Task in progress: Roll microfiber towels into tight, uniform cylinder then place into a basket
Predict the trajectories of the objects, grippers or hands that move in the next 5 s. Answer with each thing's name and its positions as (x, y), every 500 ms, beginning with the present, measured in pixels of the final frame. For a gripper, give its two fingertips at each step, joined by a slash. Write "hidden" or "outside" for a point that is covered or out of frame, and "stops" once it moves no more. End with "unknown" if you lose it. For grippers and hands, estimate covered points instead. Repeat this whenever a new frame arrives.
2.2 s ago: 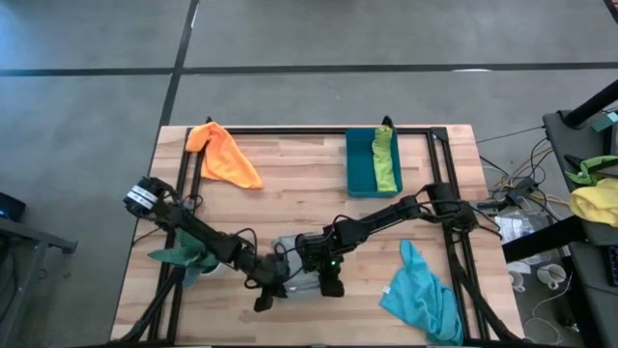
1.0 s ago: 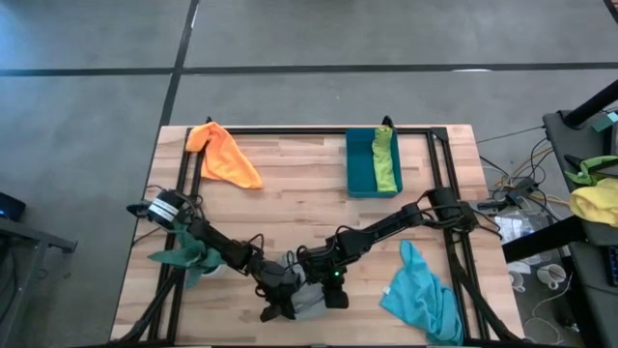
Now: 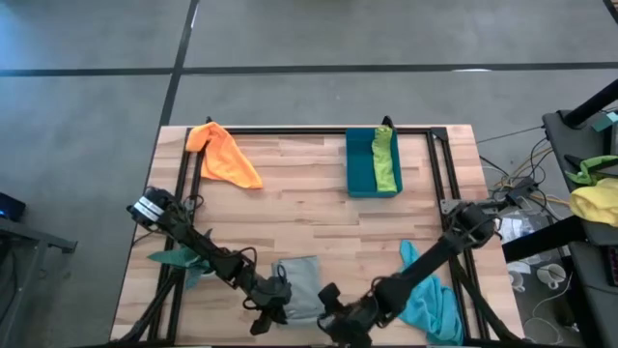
gray microfiber towel: (298, 291) (296, 292) (295, 295) (295, 292) (290, 246) (284, 220) (290, 226) (298, 264) stops
robot's left gripper: (287, 323)/(287, 323) (285, 328)/(285, 328) (287, 330)/(287, 330) (286, 318)/(286, 318) (274, 228)/(274, 228) (265, 167)/(265, 167) (275, 257)/(275, 257) (280, 298)/(280, 298) (282, 300)/(282, 300) (284, 297)/(284, 297) (286, 295)/(286, 295)
robot's right gripper: (328, 330)/(321, 319) (324, 328)/(319, 316) (324, 329)/(320, 320) (326, 305)/(326, 305) (308, 215)/(308, 215) (304, 155)/(304, 155) (313, 261)/(313, 261) (320, 298)/(320, 298) (324, 301)/(324, 301) (325, 298)/(325, 298) (320, 294)/(322, 288)

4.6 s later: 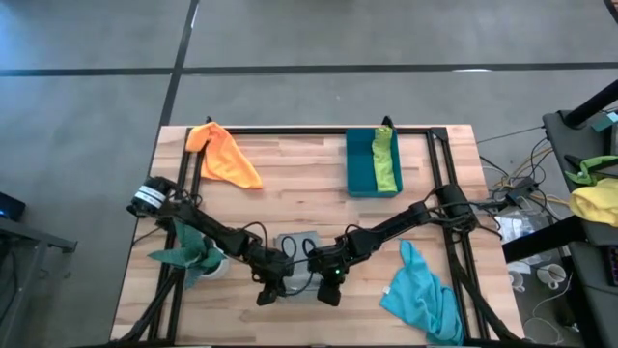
robot's left gripper: (285, 296)/(285, 296) (286, 295)/(286, 295) (286, 294)/(286, 294) (285, 295)/(285, 295) (284, 291)/(284, 291) (286, 273)/(286, 273) (284, 286)/(284, 286) (284, 277)/(283, 283) (288, 274)/(287, 282) (298, 296)/(298, 296) (300, 297)/(300, 297)
robot's right gripper: (325, 296)/(325, 296) (319, 290)/(321, 284) (328, 310)/(327, 304) (314, 288)/(314, 288) (320, 285)/(320, 285) (321, 287)/(321, 287) (322, 287)/(322, 287) (322, 287)/(322, 287) (325, 290)/(325, 290) (330, 289)/(330, 289) (336, 288)/(336, 288)

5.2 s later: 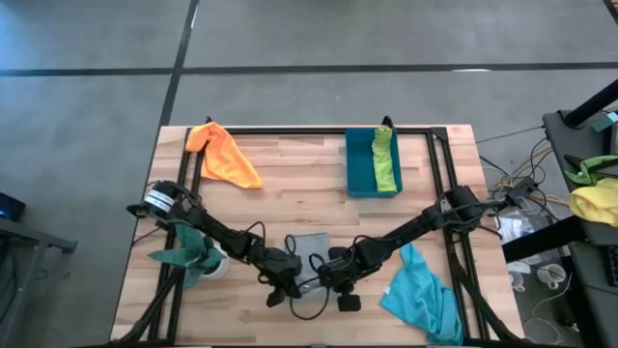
robot's left gripper: (301, 297)/(301, 297) (298, 299)/(296, 306) (299, 293)/(298, 303) (302, 291)/(302, 302) (302, 297)/(303, 308) (306, 301)/(306, 309) (305, 306)/(305, 307) (307, 305)/(307, 305) (307, 304)/(307, 304) (311, 307)/(311, 307) (305, 318)/(305, 325)
robot's right gripper: (335, 290)/(335, 289) (333, 291)/(331, 284) (334, 290)/(333, 283) (334, 290)/(333, 283) (334, 289)/(333, 284) (335, 289)/(334, 284) (333, 292)/(330, 285) (318, 307)/(316, 301) (314, 305)/(314, 305) (317, 294)/(317, 294) (318, 292)/(318, 292)

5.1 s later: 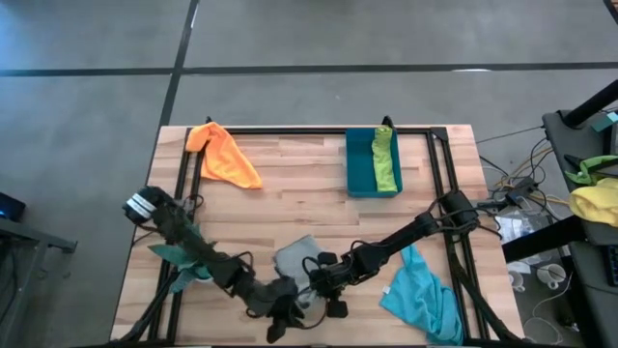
gray microfiber towel: (301, 272) (301, 271) (300, 271) (300, 270) (300, 270) (300, 271) (310, 285) (316, 293) (320, 294) stops
robot's left gripper: (305, 317)/(305, 324) (315, 298)/(316, 305) (302, 297)/(304, 304) (299, 297)/(301, 303) (298, 299)/(300, 306) (298, 299)/(300, 306) (299, 311)/(299, 318) (292, 319)/(290, 327) (305, 317)/(303, 325) (314, 317)/(312, 325) (322, 318)/(322, 321)
robot's right gripper: (318, 292)/(318, 292) (317, 291)/(317, 291) (317, 292)/(317, 291) (324, 293)/(323, 291) (321, 302)/(316, 293) (320, 296)/(316, 289) (325, 305)/(325, 305) (335, 315)/(335, 315) (334, 311)/(334, 310) stops

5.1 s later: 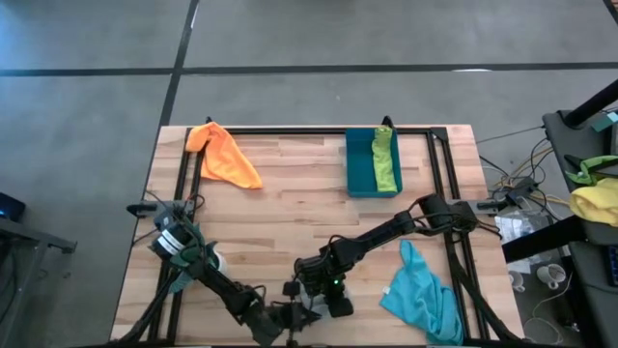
robot's left gripper: (321, 316)/(321, 317) (314, 316)/(314, 316) (313, 317)/(313, 317) (313, 319)/(313, 319) (313, 319)/(313, 319) (313, 320)/(313, 320) (312, 321)/(312, 321) (313, 321)/(313, 321) (313, 321)/(313, 321) (311, 316)/(310, 326) (311, 310)/(311, 321)
robot's right gripper: (331, 309)/(331, 309) (332, 310)/(330, 306) (339, 311)/(335, 304) (326, 313)/(326, 312) (334, 307)/(334, 307) (337, 308)/(337, 308) (351, 302)/(351, 302) (346, 307)/(346, 307) (344, 313)/(344, 313) (346, 321)/(344, 316) (330, 333)/(325, 325)

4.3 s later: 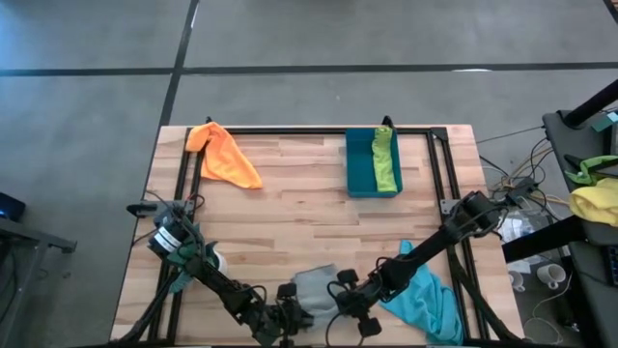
gray microfiber towel: (318, 297) (318, 296) (318, 295) (319, 295) (319, 300) (321, 303) (325, 302) (329, 293) (332, 285) stops
robot's left gripper: (313, 318)/(313, 324) (309, 311)/(309, 322) (310, 312)/(310, 323) (303, 312)/(302, 323) (298, 321)/(296, 332) (288, 326)/(285, 337) (287, 330)/(283, 341) (292, 319)/(289, 330) (308, 286)/(306, 296) (316, 296)/(311, 305) (314, 299)/(309, 308)
robot's right gripper: (344, 314)/(344, 314) (338, 334)/(333, 324) (329, 330)/(324, 322) (327, 323)/(324, 313) (324, 323)/(323, 320) (328, 328)/(328, 327) (333, 322)/(333, 321) (335, 305)/(335, 305) (338, 293)/(338, 293) (334, 291)/(334, 291) (338, 287)/(338, 287)

